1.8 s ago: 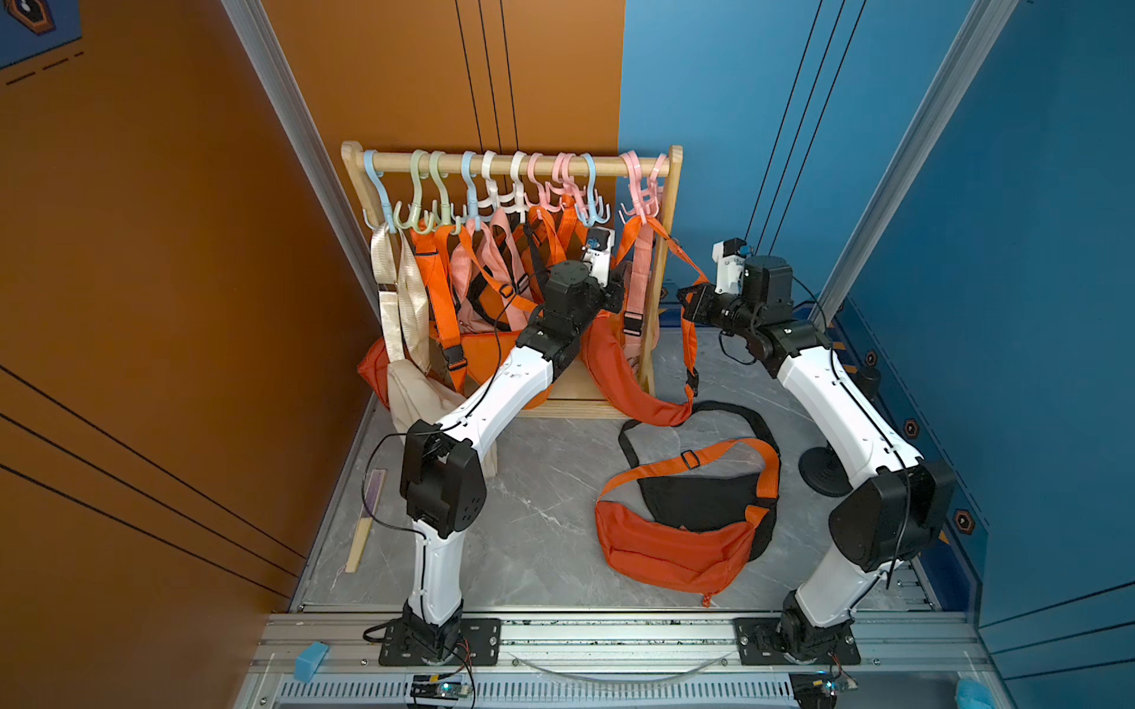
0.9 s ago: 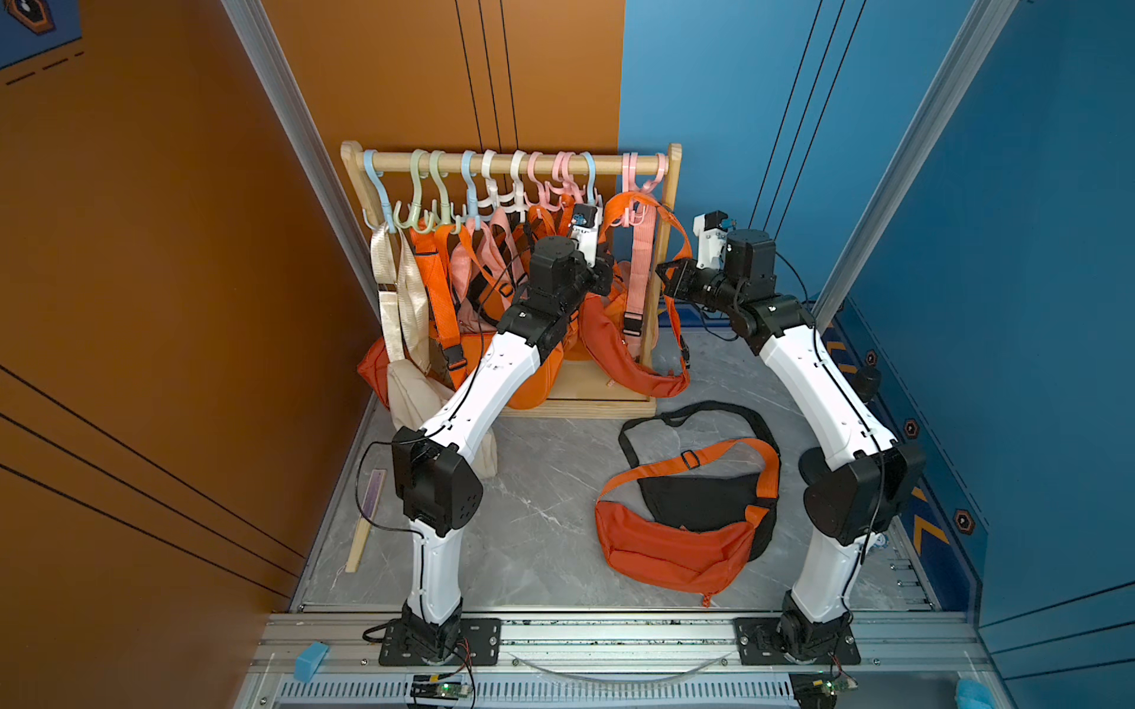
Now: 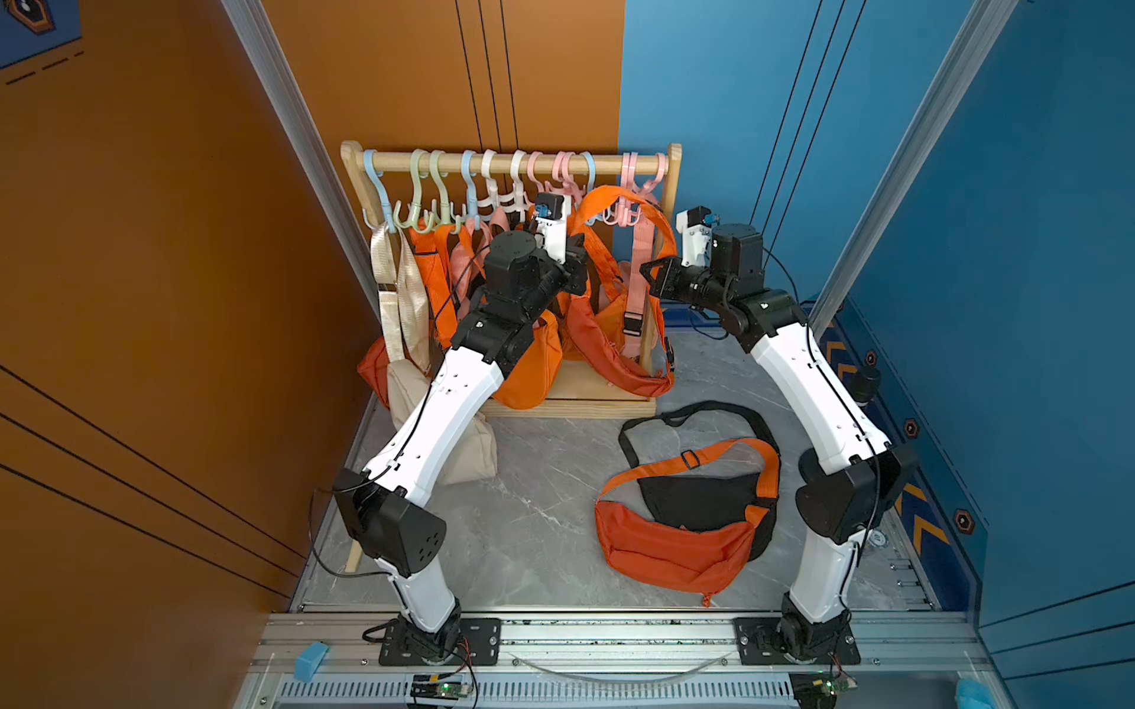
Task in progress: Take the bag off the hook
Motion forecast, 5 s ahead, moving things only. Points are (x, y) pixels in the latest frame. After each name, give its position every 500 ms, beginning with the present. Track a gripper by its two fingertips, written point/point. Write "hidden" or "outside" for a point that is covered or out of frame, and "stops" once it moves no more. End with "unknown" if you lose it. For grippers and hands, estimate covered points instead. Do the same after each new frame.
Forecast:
rust-orange sling bag: (617, 333) (613, 360) (628, 411) (647, 472) (662, 513) (663, 517) (650, 511) stops
left gripper: (576, 236)/(584, 239) (568, 273)/(575, 278) (568, 337)/(575, 342) (565, 418)/(572, 424) (566, 473)/(573, 480) (581, 461)/(588, 467) (591, 436)/(598, 441) (603, 432)/(610, 438) (610, 435)/(622, 445) (606, 438)/(628, 451) (581, 443)/(608, 445)
right gripper: (642, 268)/(644, 275) (651, 290)/(653, 298) (688, 336)/(687, 345) (730, 388)/(726, 397) (755, 422)/(752, 431) (749, 424)/(746, 433) (714, 409)/(712, 418) (701, 404)/(699, 412) (694, 408)/(692, 422) (689, 400)/(687, 422) (675, 372)/(677, 397)

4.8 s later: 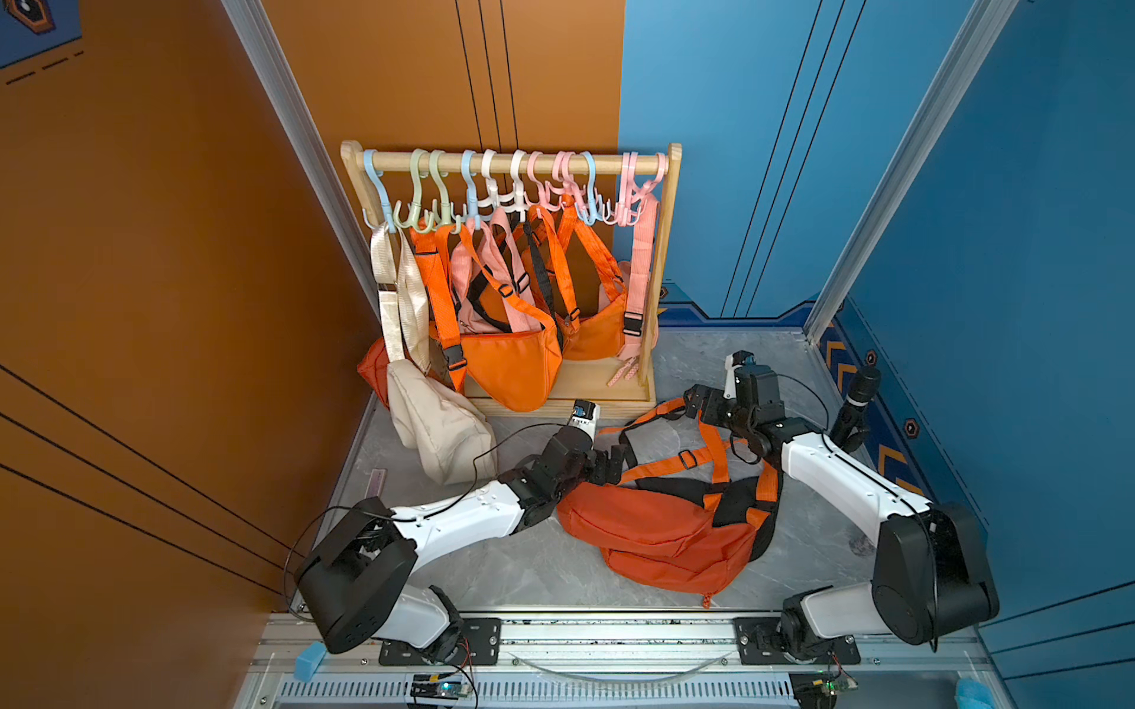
bright orange sling bag: (509, 353) (509, 353) (509, 353) (509, 353) (509, 353) (514, 351) (528, 344) (543, 337) stops
left gripper: (598, 441)/(622, 448) (556, 444)/(587, 441) (501, 457)/(539, 450) (482, 463)/(521, 456) (473, 464)/(513, 459) (475, 457)/(512, 451) (470, 417)/(503, 410) (451, 349)/(479, 343) (446, 298)/(470, 288) (453, 278)/(472, 268) (455, 274)/(469, 266)
right gripper: (688, 388)/(686, 411) (656, 348)/(663, 376) (587, 338)/(600, 368) (544, 335)/(559, 363) (519, 332)/(533, 354) (539, 325)/(544, 335) (569, 308)/(572, 316) (595, 298)/(597, 305) stops

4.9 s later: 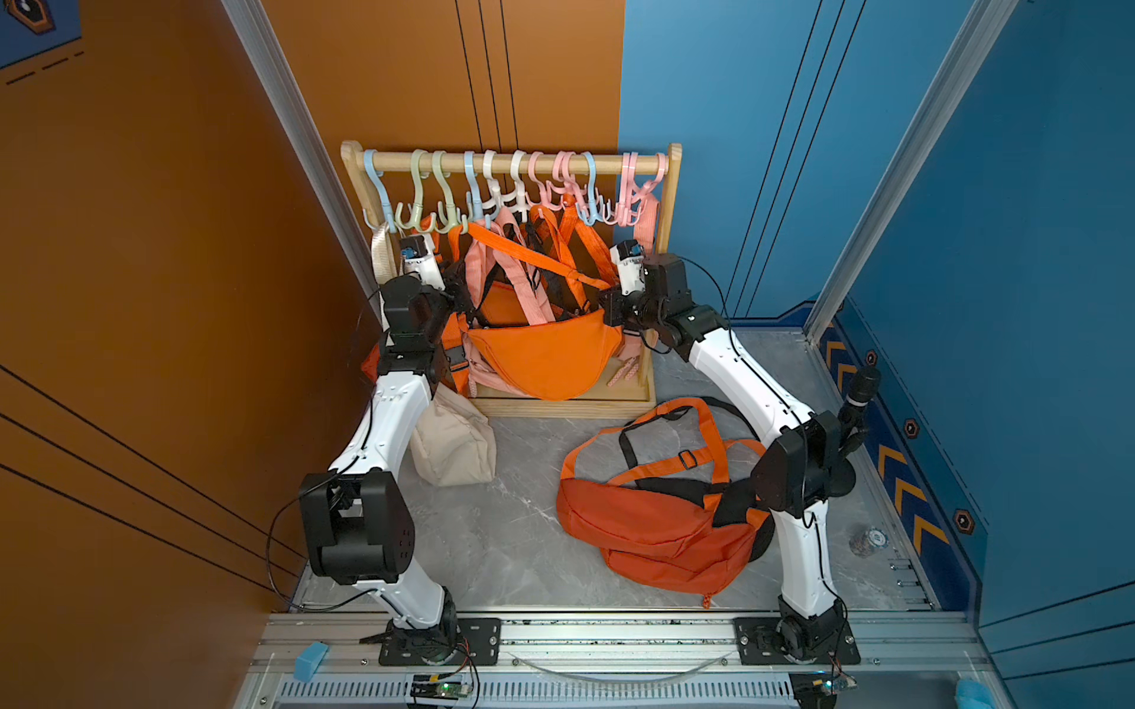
bright orange sling bag: (543, 339) (541, 339) (532, 338) (528, 336) (537, 345) (554, 396) (583, 462) (606, 516) (621, 512) (626, 502) (626, 500)
left gripper: (454, 275)/(470, 266) (460, 265)/(467, 262) (460, 245)/(467, 243) (457, 230)/(465, 229) (456, 234)/(465, 232) (462, 289)/(471, 290) (467, 354)/(476, 358) (502, 415)/(509, 418) (543, 402)/(550, 406) (573, 399)/(580, 404) (577, 404)/(591, 411)
right gripper: (601, 296)/(603, 303) (599, 297)/(601, 304) (590, 300)/(592, 307) (584, 300)/(586, 307) (597, 303)/(597, 310) (621, 356)/(619, 363) (649, 416)/(647, 423) (667, 470)/(665, 477) (683, 466)/(683, 473) stops

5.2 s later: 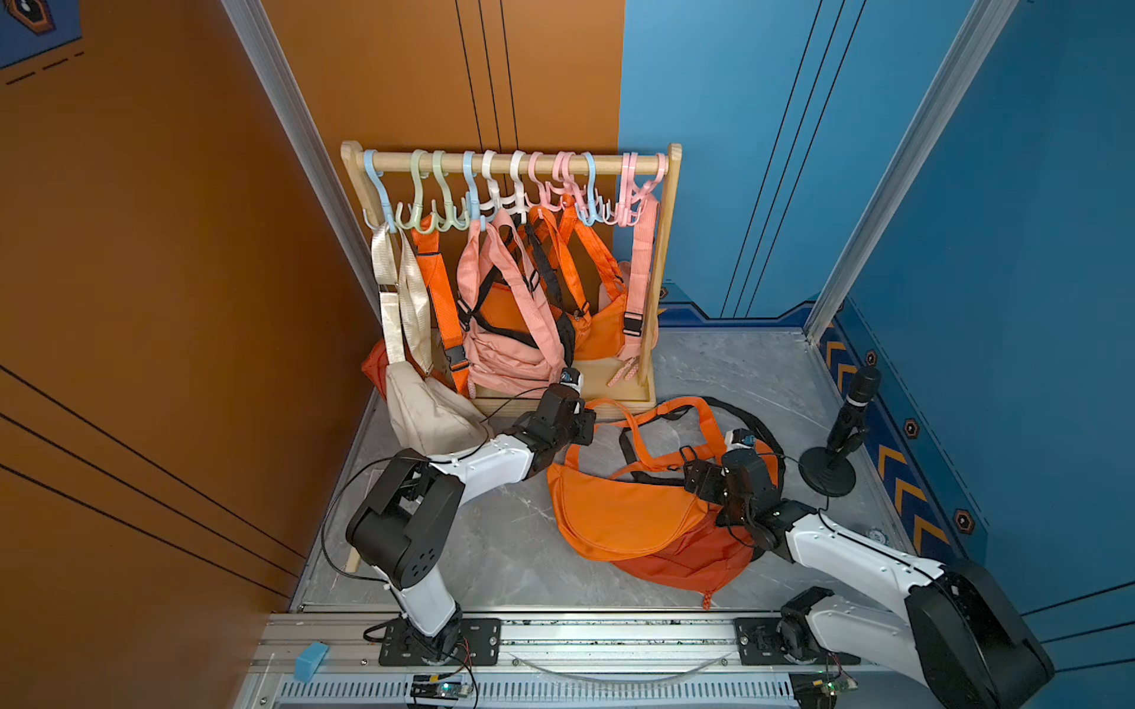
left gripper: (578, 406)/(594, 413) (569, 414)/(592, 420) (526, 425)/(552, 422) (501, 430)/(527, 425) (482, 434)/(508, 430) (471, 436)/(497, 432) (472, 436)/(498, 432) (472, 436)/(498, 432) (470, 431)/(497, 428) (475, 397)/(503, 393) (490, 340)/(520, 335)
right gripper: (685, 463)/(685, 482) (681, 451)/(680, 477) (644, 419)/(649, 447) (604, 381)/(611, 409) (566, 343)/(573, 370) (544, 317)/(551, 344) (536, 319)/(544, 345) (524, 328)/(531, 350) (527, 324)/(531, 336) (538, 312)/(541, 319) (558, 298)/(560, 305)

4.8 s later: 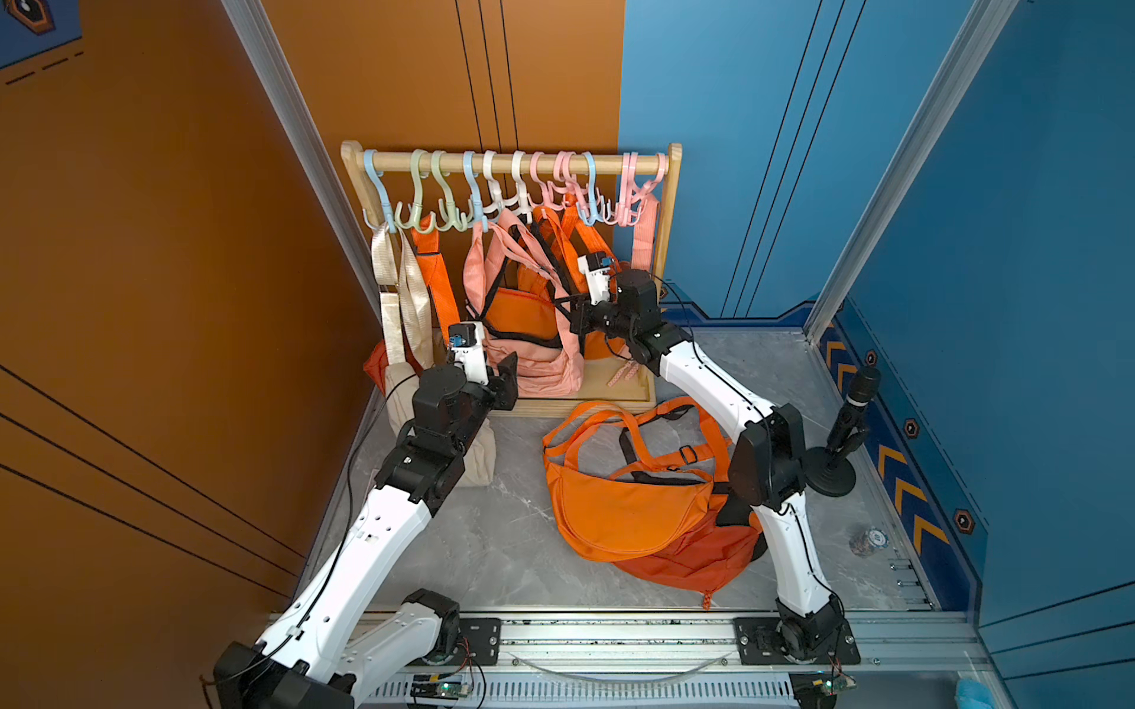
pink waist bag: (525, 335) (530, 335) (536, 335) (535, 335) (530, 335) (527, 332) (523, 328) (524, 333) (531, 351) (541, 383) (565, 435)
left gripper: (486, 358)/(516, 353) (497, 314)/(527, 308) (486, 306)/(514, 301) (479, 302)/(504, 299) (479, 296)/(488, 296) (480, 289)/(488, 290) (480, 282)/(489, 284) (480, 282)/(489, 284) (479, 292)/(488, 294) (477, 321)/(486, 324) (486, 375)/(495, 379)
right gripper: (555, 300)/(557, 307) (562, 296)/(564, 303) (571, 292)/(573, 300) (570, 293)/(572, 300) (567, 294)/(569, 301) (557, 289)/(559, 295) (547, 283)/(549, 289) (546, 288)/(547, 294) (557, 309)/(559, 315) (574, 346)/(576, 353) (616, 403)/(617, 410)

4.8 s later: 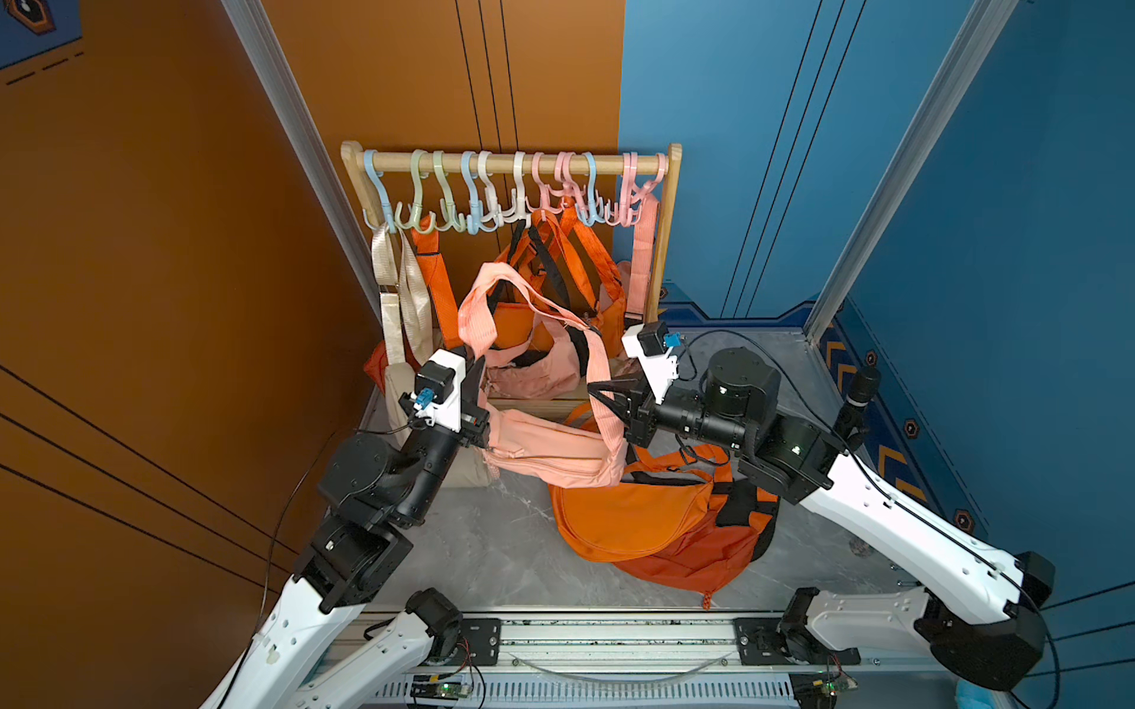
pink waist bag: (550, 415) (589, 465) (657, 496) (692, 503) (688, 497) (683, 487) (683, 484) (675, 464) stops
left gripper: (475, 356)/(484, 360) (503, 403)/(512, 408) (577, 441)/(585, 447) (639, 447)/(646, 454) (653, 438)/(660, 445) (654, 429)/(661, 436) (645, 421)/(665, 431) (598, 408)/(627, 406) (515, 406)/(550, 401) (482, 424)/(518, 418) (457, 444)/(494, 439)
right gripper: (589, 385)/(591, 392) (656, 430)/(656, 437) (749, 451)/(747, 458) (800, 454)/(794, 460) (785, 446)/(779, 452) (752, 431)/(747, 438) (741, 423)/(728, 447) (704, 394)/(702, 425) (651, 362)/(659, 396) (601, 359)/(614, 389) (551, 360)/(569, 385)

